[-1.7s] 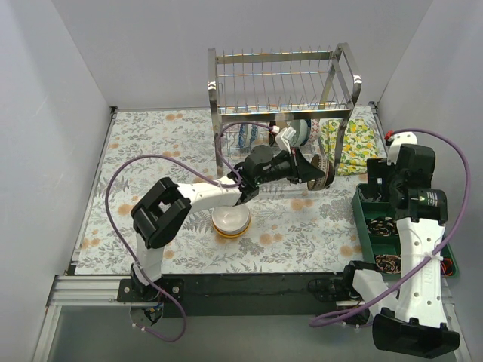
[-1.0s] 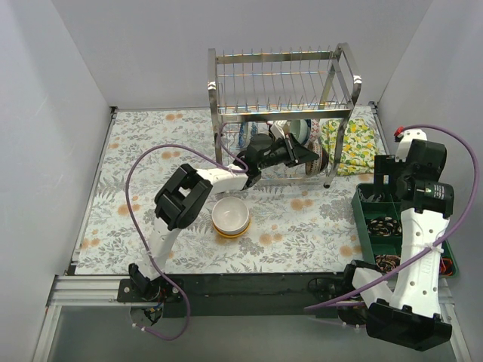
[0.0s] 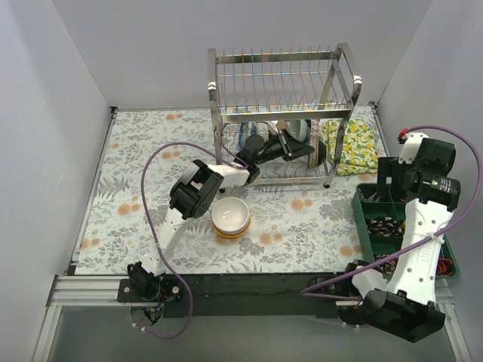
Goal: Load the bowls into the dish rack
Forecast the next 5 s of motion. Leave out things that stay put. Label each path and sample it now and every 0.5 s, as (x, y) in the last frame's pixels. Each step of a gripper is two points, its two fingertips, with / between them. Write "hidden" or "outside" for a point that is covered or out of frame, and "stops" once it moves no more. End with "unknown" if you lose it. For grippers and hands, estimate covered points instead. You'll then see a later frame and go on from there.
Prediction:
orange bowl with white inside: (230, 216) (230, 216) (230, 216) (230, 216) (230, 216) (230, 216) (230, 216) (231, 220) stops
white bowl: (231, 219) (231, 219) (231, 219) (231, 219) (231, 219) (231, 219) (231, 219) (231, 223) (231, 229) stops
yellow bowl: (231, 222) (231, 222) (231, 222) (231, 222) (231, 222) (231, 222) (231, 222) (231, 226) (231, 231) stops
robot's left gripper: (314, 149)/(315, 149) (319, 152)/(320, 152) (314, 152)/(314, 152) (308, 158)/(312, 155) (300, 164)/(306, 164) (276, 199)/(280, 210) (234, 217)/(238, 234) (231, 235)/(231, 254) (234, 247)/(233, 252) (231, 249)/(231, 251) (236, 225)/(236, 227)
robot's right gripper: (382, 189)/(414, 189) (381, 190)/(412, 191) (378, 191)/(408, 192) (377, 190)/(407, 191) (375, 190)/(405, 191) (361, 188)/(389, 188) (351, 187)/(377, 186) (349, 188)/(374, 187) (347, 191)/(370, 190) stops

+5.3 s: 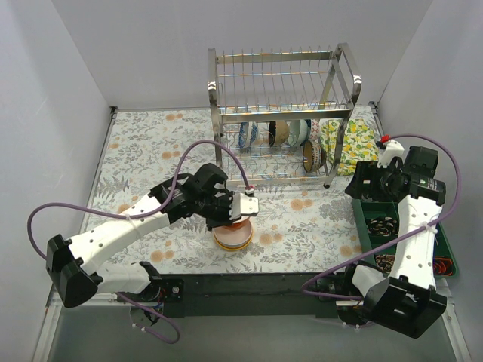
orange bowl with white inside: (232, 213) hidden (195, 201) (195, 201) (219, 200) (260, 199) (297, 197) (310, 174) (303, 159) stops
robot's left gripper: (232, 222)/(232, 225) (199, 193)/(200, 195) (197, 206)/(198, 208) (195, 207)/(196, 209) (202, 189)/(203, 190) (262, 211)/(262, 213) (304, 205)/(305, 206) (316, 165)/(318, 165) (305, 156)/(306, 156) (302, 160)/(303, 160) (301, 155)/(302, 155)
robot's right gripper: (346, 190)/(369, 190) (346, 189)/(369, 190) (349, 186)/(372, 187) (349, 186)/(372, 187) (349, 186)/(372, 187) (353, 188)/(378, 189) (361, 193)/(388, 195) (363, 193)/(391, 195) stops

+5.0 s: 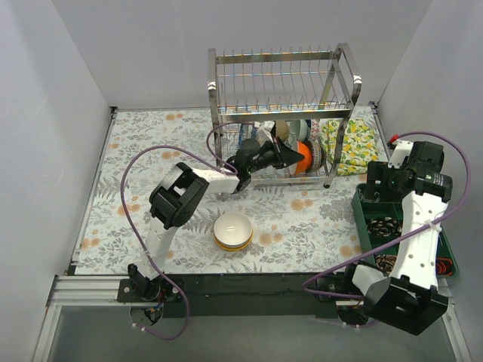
white bowl: (232, 230) (232, 230) (232, 230) (232, 230) (232, 230) (233, 228) (238, 217) (266, 196) (283, 181) (280, 161) (280, 158)
robot's left gripper: (303, 156)/(303, 156) (293, 160)/(298, 159) (283, 164)/(293, 168) (257, 205)/(263, 223) (237, 234)/(238, 249) (231, 243)/(231, 250) (239, 232)/(238, 234) (276, 209)/(277, 211) (291, 174)/(293, 174) (287, 155)/(288, 155) (286, 150)/(287, 150)
robot's right gripper: (366, 194)/(393, 196) (365, 194)/(392, 196) (362, 192)/(389, 194) (357, 190)/(384, 191) (353, 189)/(379, 189) (353, 188)/(379, 189) (353, 188)/(379, 189) (354, 189)/(380, 191) (358, 190)/(385, 193) stops

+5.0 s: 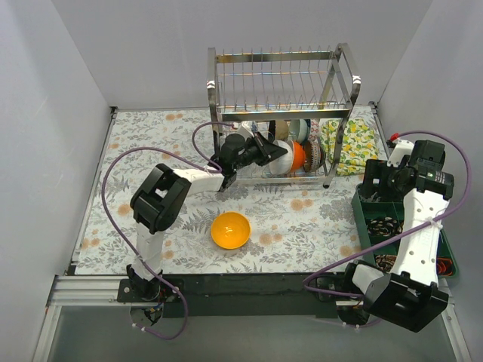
yellow bowl: (230, 230) (230, 230) (230, 230) (230, 230) (230, 230) (230, 230) (231, 229) (223, 216) (181, 173) (188, 141) (210, 135)
robot's left gripper: (285, 151)/(286, 150) (281, 149)/(282, 148) (274, 152)/(277, 148) (265, 158)/(273, 154) (255, 162)/(268, 163) (238, 211)/(241, 225) (229, 242)/(227, 256) (229, 242)/(229, 244) (186, 170)/(187, 172) (191, 128)/(192, 128) (221, 121)/(221, 121)
robot's right gripper: (361, 192)/(387, 195) (360, 192)/(386, 195) (360, 192)/(386, 195) (359, 190)/(385, 193) (356, 190)/(382, 193) (355, 189)/(382, 190) (352, 188)/(378, 189) (350, 188)/(376, 188) (346, 178)/(370, 178) (351, 163)/(376, 163) (354, 165)/(378, 165)

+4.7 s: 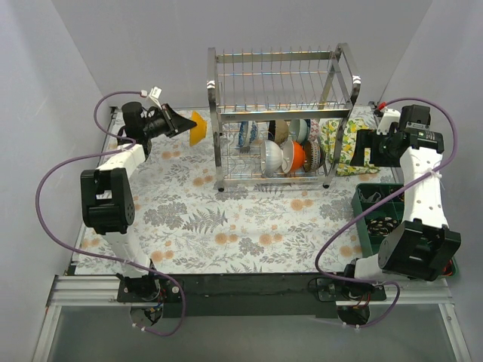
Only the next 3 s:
yellow bowl: (197, 128) (220, 141) (238, 152) (239, 157) stops
robot's left gripper: (196, 124)/(197, 123) (227, 124)/(227, 123) (234, 142)/(235, 141) (234, 147)/(235, 144) (231, 139)/(234, 133) (223, 133)/(228, 127) (157, 116)/(177, 110)
robot's right gripper: (352, 163)/(376, 164) (354, 165)/(378, 166) (353, 171)/(377, 171) (354, 171)/(379, 171) (355, 171)/(380, 171) (356, 171)/(381, 171) (363, 154)/(391, 155)

